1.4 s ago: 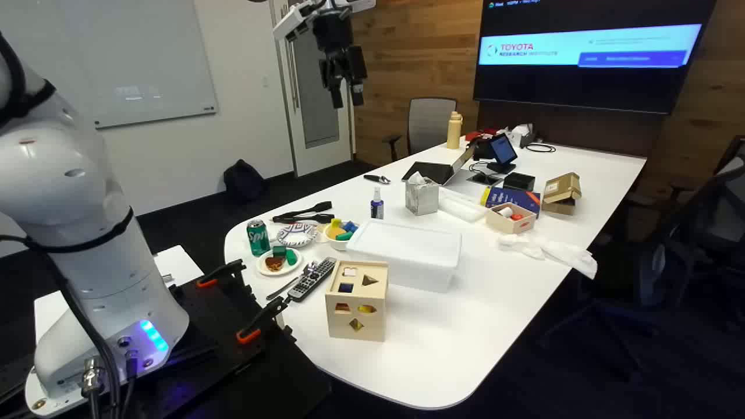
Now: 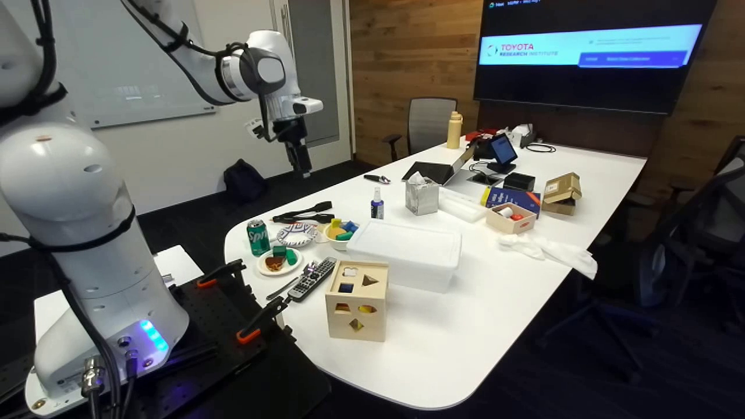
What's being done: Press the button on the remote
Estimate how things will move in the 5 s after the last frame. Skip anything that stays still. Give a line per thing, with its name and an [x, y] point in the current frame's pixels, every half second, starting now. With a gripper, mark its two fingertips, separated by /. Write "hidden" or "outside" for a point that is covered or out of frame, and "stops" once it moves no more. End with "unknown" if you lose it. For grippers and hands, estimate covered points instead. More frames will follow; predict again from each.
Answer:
gripper: [309, 185]/[301, 178] [312, 218]/[307, 205] [311, 240]/[307, 225] [304, 254]/[302, 243] [309, 265]/[309, 262] [311, 271]/[311, 271] [315, 273]/[315, 273] [321, 272]/[321, 272] [323, 271]/[323, 270] [323, 270]/[323, 270] [322, 257]/[322, 256]

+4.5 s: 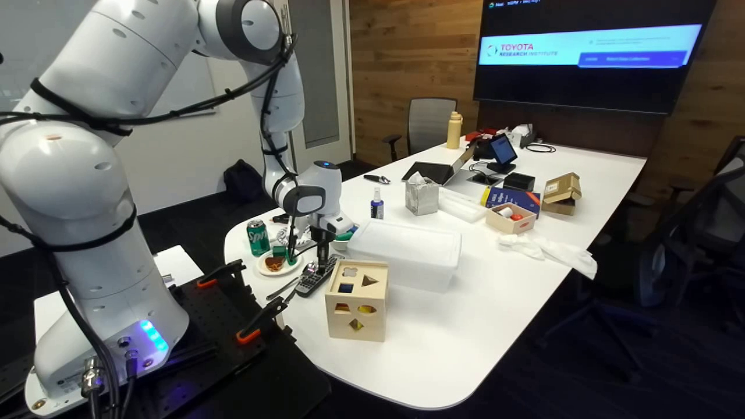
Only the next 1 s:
gripper: [323, 270]/[323, 270] [323, 255]/[322, 254] [328, 230]/[324, 224]

